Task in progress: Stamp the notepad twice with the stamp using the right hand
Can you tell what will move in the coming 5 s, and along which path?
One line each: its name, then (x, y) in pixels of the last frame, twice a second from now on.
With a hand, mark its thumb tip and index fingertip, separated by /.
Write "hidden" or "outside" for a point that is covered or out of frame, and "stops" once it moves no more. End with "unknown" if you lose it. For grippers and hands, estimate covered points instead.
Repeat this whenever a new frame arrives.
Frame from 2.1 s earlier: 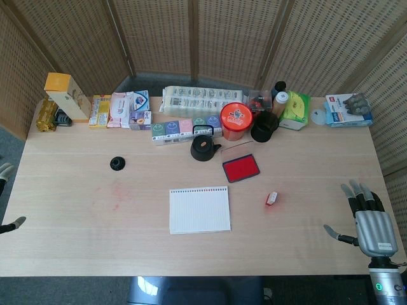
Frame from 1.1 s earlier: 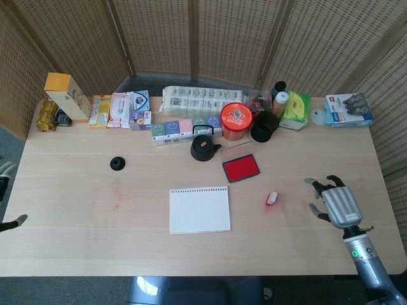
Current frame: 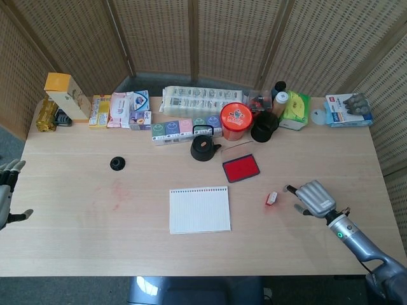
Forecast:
small red and white stamp: (272, 198) (272, 198) (272, 198) (268, 198) (267, 197) (267, 197) (266, 196) (265, 196) (258, 190) (243, 173) (231, 165)
right robot hand: (295, 205)/(284, 190) (284, 205)/(272, 187) (279, 201)/(268, 184) (269, 201)/(258, 183) (268, 200)/(261, 186) (267, 200)/(262, 190) (266, 199)/(261, 192) (265, 199)/(262, 193) (260, 193)/(256, 187) (243, 176)/(238, 170) (232, 169)/(228, 162)

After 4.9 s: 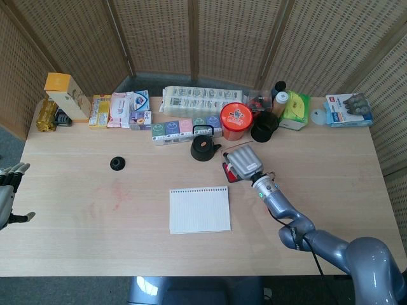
small red and white stamp: (231, 166) (234, 164) (235, 165) (233, 165) (225, 166) (209, 200) (196, 203) (194, 199) hidden hidden hidden
right robot hand: (231, 170)/(227, 163) (234, 167)/(230, 161) (235, 168)/(231, 162) (234, 169)/(229, 162) (226, 170)/(221, 163) (211, 203)/(205, 198) (198, 206)/(192, 200) (194, 202)/(189, 196) (190, 201)/(185, 195) stops

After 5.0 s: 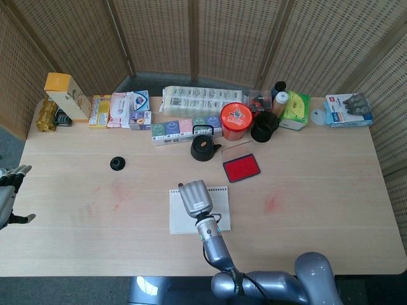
right robot hand: (189, 200)/(184, 194) (190, 201)/(186, 196) (191, 200)/(187, 195) (189, 200)/(184, 195) (193, 194)/(188, 189) (205, 196)/(201, 190) (211, 198)/(206, 193) (211, 196)/(207, 191) (211, 199)/(207, 194) (229, 173)/(224, 167) (264, 167)/(260, 161)

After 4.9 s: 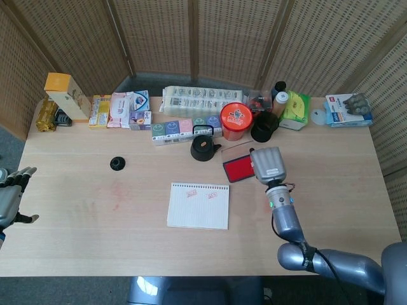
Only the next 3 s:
small red and white stamp: (255, 163) (285, 167) (271, 182) (263, 188) stops
right robot hand: (257, 166)/(253, 160) (287, 171)/(285, 164) (273, 185)/(270, 179) (265, 192)/(262, 185) (264, 195)/(260, 185) (272, 190)/(265, 174) (290, 196)/(296, 160)

